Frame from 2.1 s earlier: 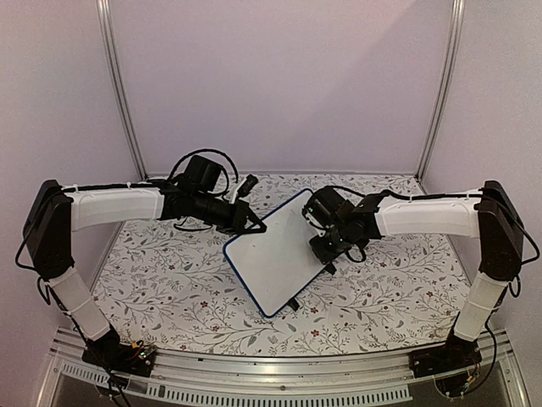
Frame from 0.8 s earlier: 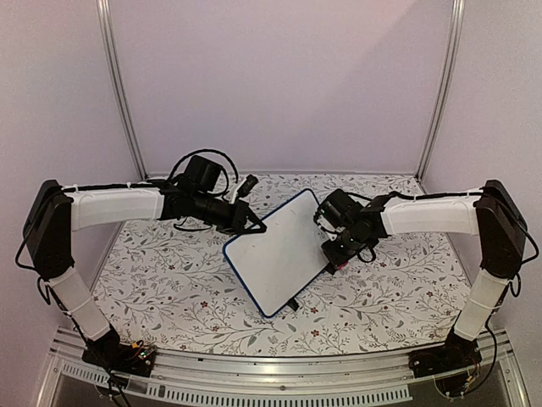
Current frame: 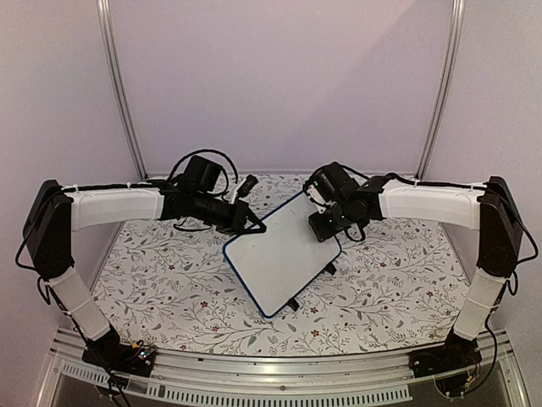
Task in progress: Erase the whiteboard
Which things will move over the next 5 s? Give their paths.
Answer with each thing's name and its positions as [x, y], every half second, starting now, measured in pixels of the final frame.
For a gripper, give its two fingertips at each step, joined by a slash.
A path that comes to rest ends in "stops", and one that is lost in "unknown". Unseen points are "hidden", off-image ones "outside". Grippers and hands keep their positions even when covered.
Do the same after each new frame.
red eraser: [319, 227] [339, 260] [330, 243] [325, 231] [324, 224] [335, 241] [325, 214] [337, 245] [327, 227] [340, 245] [330, 228]
robot's right gripper: [317, 228]/[323, 225] [334, 259]/[340, 255] [320, 231]/[327, 227] [336, 255]/[343, 251] [322, 223]/[329, 220] [335, 245]/[341, 241] [319, 210]/[326, 207] [333, 246]/[339, 243] [325, 227]/[332, 224] [336, 243]/[343, 239] [330, 229]/[337, 226]

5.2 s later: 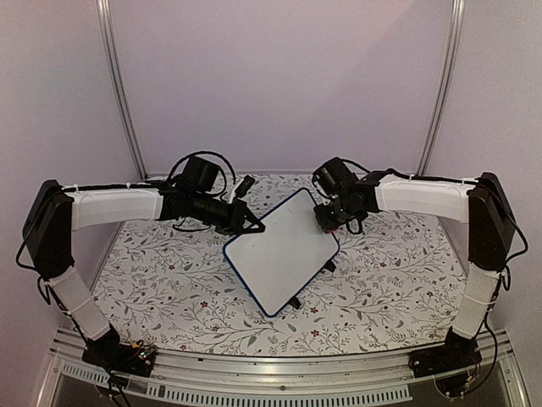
red eraser: [326, 221] [327, 223] [328, 225] [334, 238] [329, 229] [316, 210] [314, 209] [312, 209] [302, 214] [282, 225] [276, 232]
robot's right gripper: [324, 219]/[331, 217] [338, 246]/[345, 243] [325, 227]/[332, 224] [334, 244]/[340, 242] [322, 221]/[329, 219] [310, 214]/[317, 211] [304, 225]/[311, 221] [313, 209]/[320, 206] [293, 216]/[300, 212] [277, 228]/[284, 223] [270, 236]/[277, 231]

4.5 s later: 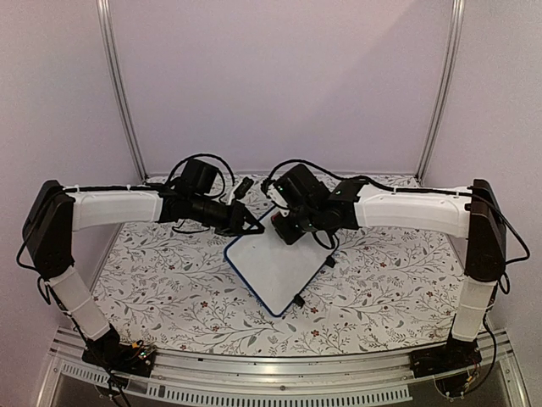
red eraser: [281, 226] [276, 233] [273, 241] [268, 244] [253, 248] [249, 268] [273, 279] [325, 255] [361, 240] [362, 241] [354, 239]
robot's left gripper: [262, 231]/[263, 230] [261, 231]/[264, 230] [257, 227]/[262, 225] [256, 223]/[258, 222] [256, 224]/[257, 223] [256, 224]/[256, 224] [256, 224]/[257, 223] [253, 222]/[260, 218] [243, 209]/[254, 202] stops
robot's right gripper: [277, 228]/[284, 223] [270, 236]/[277, 231] [270, 244]/[276, 238] [270, 246]/[276, 240] [245, 248]/[251, 242] [242, 270]/[248, 263] [265, 292]/[272, 285] [320, 249]/[329, 245] [364, 231]/[381, 235] [357, 239]/[385, 247] [354, 243]/[383, 249]

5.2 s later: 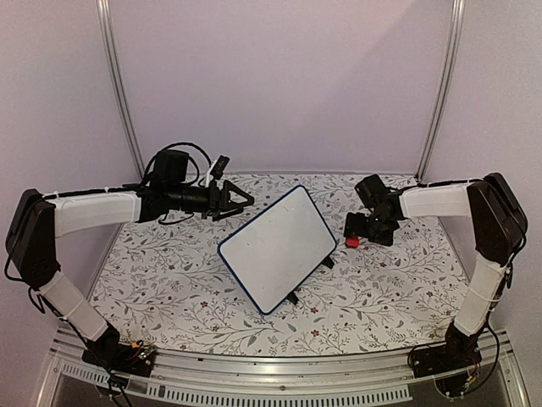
red eraser: [351, 238] [346, 232] [341, 226] [341, 226] [348, 240] [350, 244] [350, 244] hidden hidden hidden hidden
robot's right gripper: [347, 234]/[376, 241] [338, 232]/[366, 240] [332, 227]/[360, 237] [334, 222]/[362, 232] [345, 220]/[373, 230] [349, 216]/[378, 222] [328, 243]/[356, 237] [323, 258]/[342, 250] [326, 262]/[336, 257] [325, 267]/[334, 262] [326, 266]/[330, 264]

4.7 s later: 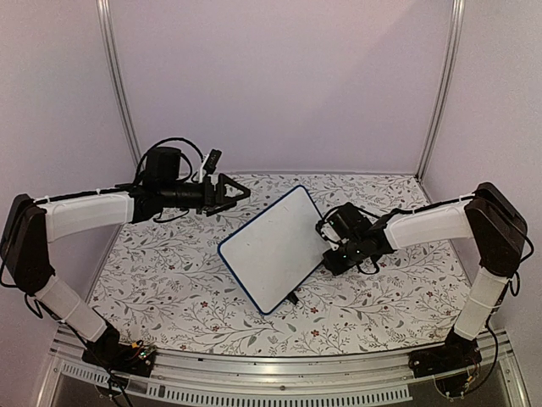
blue-framed whiteboard: [279, 248] [277, 240] [272, 237] [266, 231] stops
red eraser: hidden hidden hidden hidden [350, 244] hidden hidden [350, 244] [352, 244] [360, 242] [389, 240]
robot's left gripper: [236, 202]/[249, 193] [235, 202]/[248, 192] [222, 196]/[237, 186] [201, 178]/[220, 167] [203, 180]/[221, 170] [205, 179]/[222, 170] [206, 177]/[221, 168] [205, 174]/[219, 164] [199, 173]/[211, 161] [196, 173]/[208, 160] [198, 181]/[212, 168]
robot's right gripper: [326, 266]/[332, 263] [325, 266]/[328, 264] [318, 264]/[321, 262] [300, 266]/[315, 259] [318, 263]/[343, 253] [337, 251]/[368, 245] [344, 246]/[374, 242] [346, 245]/[376, 242] [345, 244]/[374, 242] [352, 239]/[381, 238] [383, 226]/[411, 232]

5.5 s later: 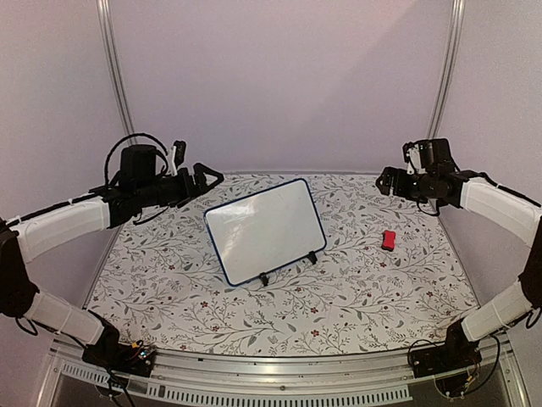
blue-framed whiteboard: [266, 231] [266, 231] [266, 232] [266, 232] [271, 230] [280, 212] [303, 203] [318, 208] [280, 162] [315, 214] [284, 228]
robot's left gripper: [202, 189]/[222, 178] [198, 216]/[214, 208] [211, 225]/[223, 221] [223, 244]/[230, 242] [239, 244]/[239, 244] [251, 237]/[252, 237] [296, 234]/[297, 235] [299, 240]/[299, 240] [266, 200]/[266, 201] [280, 229]/[280, 229] [249, 242]/[250, 242]
robot's right gripper: [376, 183]/[402, 190] [358, 190]/[380, 194] [357, 195]/[379, 197] [360, 196]/[382, 198] [360, 202]/[383, 204] [363, 204]/[387, 205] [374, 195]/[401, 198] [392, 192]/[421, 198] [392, 192]/[422, 198] [389, 195]/[417, 201] [388, 199]/[416, 204]

